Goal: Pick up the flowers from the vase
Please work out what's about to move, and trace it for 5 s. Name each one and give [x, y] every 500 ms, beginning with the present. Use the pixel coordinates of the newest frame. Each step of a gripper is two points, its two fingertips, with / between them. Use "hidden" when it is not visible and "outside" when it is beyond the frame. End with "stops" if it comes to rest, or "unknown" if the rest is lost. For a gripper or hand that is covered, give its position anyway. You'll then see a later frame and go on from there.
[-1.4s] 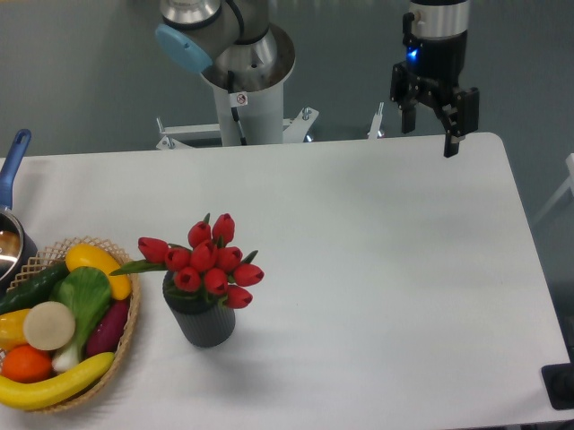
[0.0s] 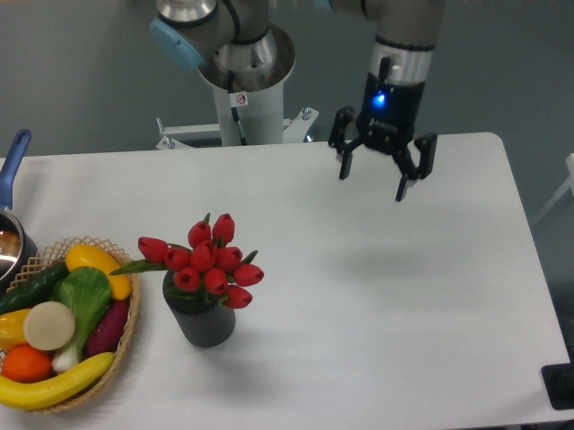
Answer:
red tulip bouquet: [201, 266] [201, 266] [201, 266] [201, 266] [201, 266] [201, 266] [200, 267] [192, 265] [192, 256] [189, 221] [185, 186]
gripper: [396, 195]/[344, 175] [344, 240]/[296, 213] [288, 255]/[245, 222] [258, 269]/[220, 231] [236, 282]/[201, 242] [223, 292]/[190, 249] [214, 303]/[183, 259] [200, 293]/[185, 271] [204, 290]/[187, 269] [197, 272]/[177, 251] [195, 226]/[172, 206]

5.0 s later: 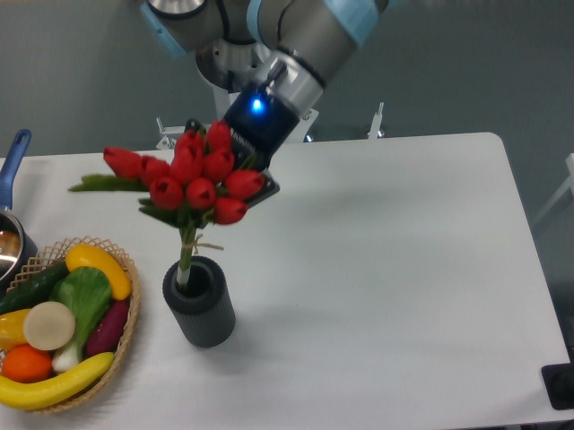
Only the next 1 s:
red tulip bouquet: [185, 186] [269, 154] [361, 142]
gripper: [195, 226]/[172, 206] [238, 193]/[208, 175] [386, 176]/[351, 165]

